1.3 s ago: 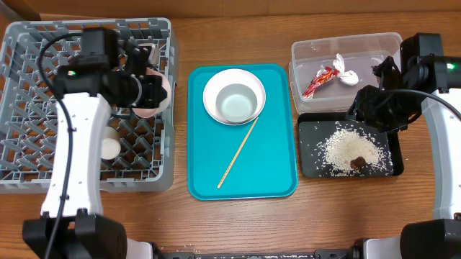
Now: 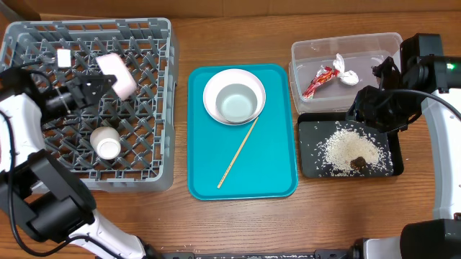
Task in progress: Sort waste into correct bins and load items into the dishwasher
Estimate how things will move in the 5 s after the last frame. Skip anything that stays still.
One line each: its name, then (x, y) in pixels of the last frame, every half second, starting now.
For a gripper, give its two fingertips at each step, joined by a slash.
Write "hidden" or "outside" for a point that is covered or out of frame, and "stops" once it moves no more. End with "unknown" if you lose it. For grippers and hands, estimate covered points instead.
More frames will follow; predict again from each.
pink bowl: (117, 76) (113, 78) (109, 81) (106, 84) (101, 97) stops
grey bowl: (236, 103) (236, 103) (236, 103) (236, 103) (236, 103) (236, 103) (236, 103) (236, 103) hidden (226, 102) (189, 70)
pale pink plate: (234, 96) (234, 96) (234, 96) (234, 96) (234, 96) (234, 96) (234, 96) (234, 96) (233, 98) (228, 105) (228, 105)
robot's left gripper: (114, 77)/(114, 77) (109, 72)/(109, 72) (119, 81)/(119, 81) (105, 97)/(105, 95) (97, 112)/(97, 104) (125, 88)/(142, 91) (218, 81)/(245, 102) (239, 107)/(259, 124) (242, 122)/(243, 123) (239, 118)/(239, 118) (189, 69)/(189, 69)
robot's right gripper: (347, 118)/(364, 124) (347, 119)/(364, 124) (347, 119)/(364, 124) (347, 119)/(364, 124) (347, 119)/(364, 124) (347, 126)/(373, 133) (340, 124)/(377, 135) stops

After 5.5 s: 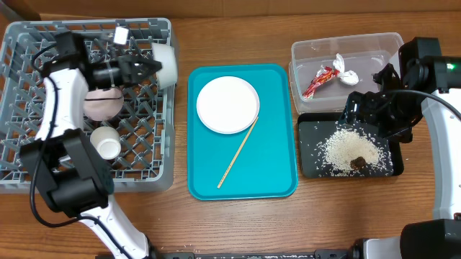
grey bowl: (164, 65) (155, 79) (146, 93) (142, 99) (142, 99) (142, 99) (142, 99) (142, 99) hidden (142, 99) (142, 99)
wooden chopstick: (238, 153) (238, 153) (238, 153) (238, 153) (238, 153) (238, 151) (240, 149) (231, 141) (181, 112) (148, 108) hidden
robot's left gripper: (158, 65)/(158, 65) (124, 79)/(125, 72) (100, 83)/(110, 72) (174, 100)/(207, 99) (215, 145)/(249, 153) (224, 163)/(246, 170) (233, 166)/(236, 167) (237, 153)/(237, 153) (180, 119)/(180, 119) (147, 115)/(154, 114) (162, 101)/(183, 98)

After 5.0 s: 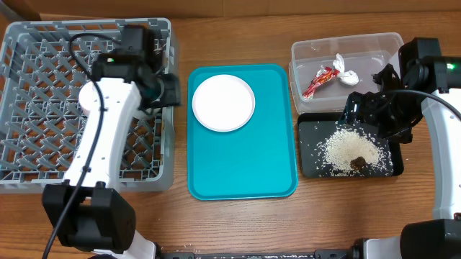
pale pink plate: (223, 103) (224, 103) (224, 104) (215, 91) (203, 74) (174, 46) (166, 50) (163, 43) stops
robot's left gripper: (162, 101)/(183, 98) (227, 100)/(248, 111) (237, 127)/(250, 136) (243, 136)/(243, 136) (240, 85)/(240, 86) (187, 47)/(187, 47) (172, 47)/(172, 47) (147, 53)/(163, 45) (116, 100)/(155, 88) (126, 142)/(166, 134) (114, 162)/(157, 156)
robot's right gripper: (340, 124)/(377, 135) (340, 124)/(377, 135) (340, 124)/(377, 135) (340, 124)/(377, 135) (340, 124)/(377, 136) (340, 124)/(377, 136) (340, 125)/(377, 136) (340, 123)/(377, 134) (318, 83)/(353, 87) (316, 104)/(352, 107) (329, 134)/(367, 134)

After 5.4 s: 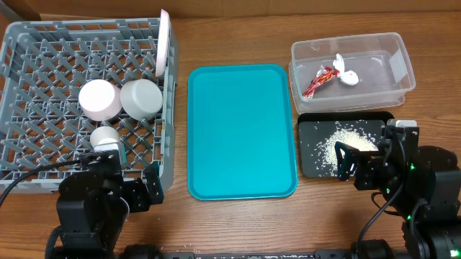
robot's left gripper: (113, 170)/(157, 165) (113, 171)/(157, 166) (114, 171)/(157, 166) (114, 172)/(157, 166) (114, 172)/(157, 166) (114, 172)/(157, 166) (115, 173)/(158, 167) (139, 159)/(176, 161) (139, 151)/(177, 154) stops

